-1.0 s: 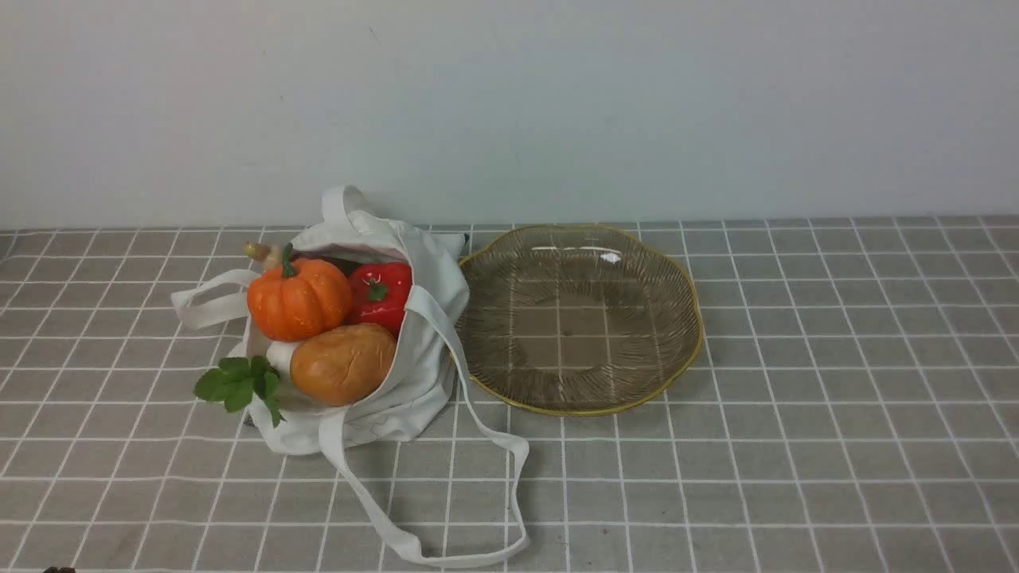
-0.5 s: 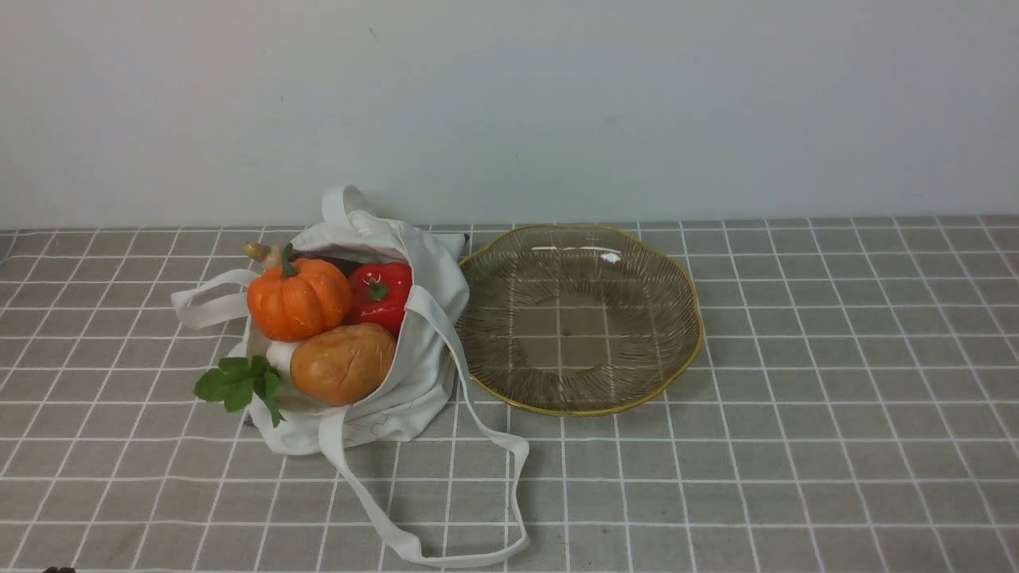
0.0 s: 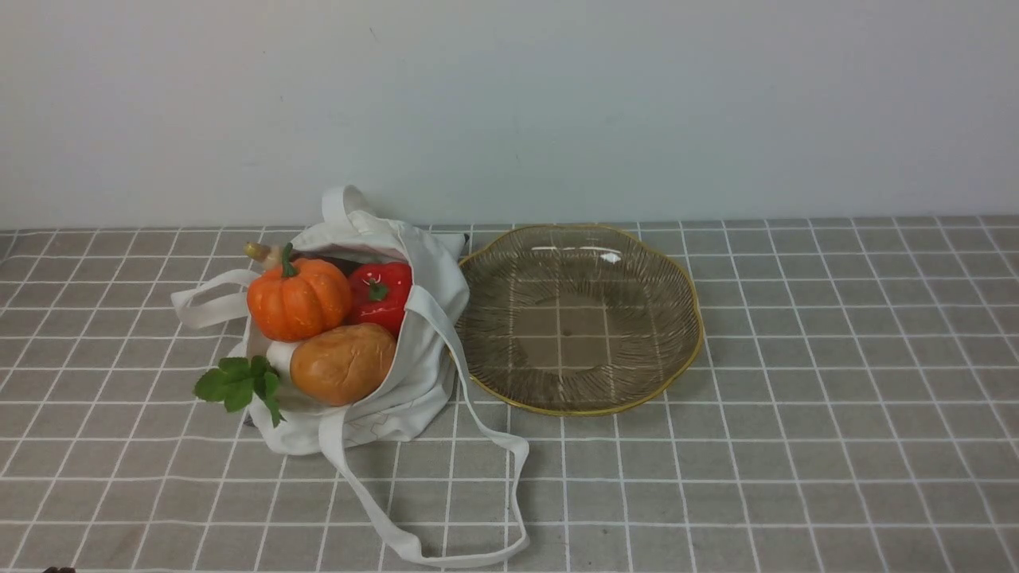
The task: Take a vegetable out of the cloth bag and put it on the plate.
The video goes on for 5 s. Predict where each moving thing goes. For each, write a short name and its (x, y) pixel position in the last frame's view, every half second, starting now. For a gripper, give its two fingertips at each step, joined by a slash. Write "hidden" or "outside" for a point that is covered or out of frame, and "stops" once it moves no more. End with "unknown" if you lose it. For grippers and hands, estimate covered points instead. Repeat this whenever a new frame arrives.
small orange pumpkin: (299, 298) (299, 298) (299, 298) (299, 298) (299, 298) (299, 298) (299, 298) (299, 298) (300, 302) (293, 249) (502, 295)
robot's left gripper: outside outside outside outside (125, 554)/(125, 554) (152, 438)/(156, 437) (205, 302)/(276, 300) (250, 279)/(329, 286) (266, 290)/(334, 296) (245, 243)/(314, 248) (442, 187)/(483, 193)

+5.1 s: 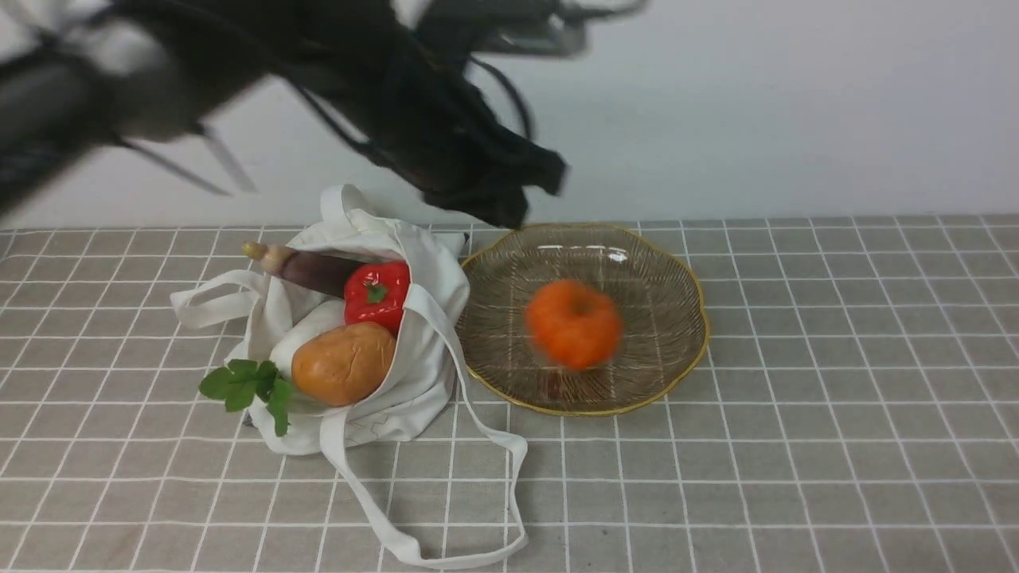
small orange pumpkin: (573, 323) (619, 304) (640, 310) (628, 309) (637, 310) stops
robot's left gripper: (515, 220)/(525, 222) (551, 216)/(588, 228) (487, 32)/(493, 34) (151, 190)/(151, 190) (245, 460)/(245, 460) (257, 484)/(257, 484) (158, 539)/(158, 539) (65, 565)/(65, 565) outside stops

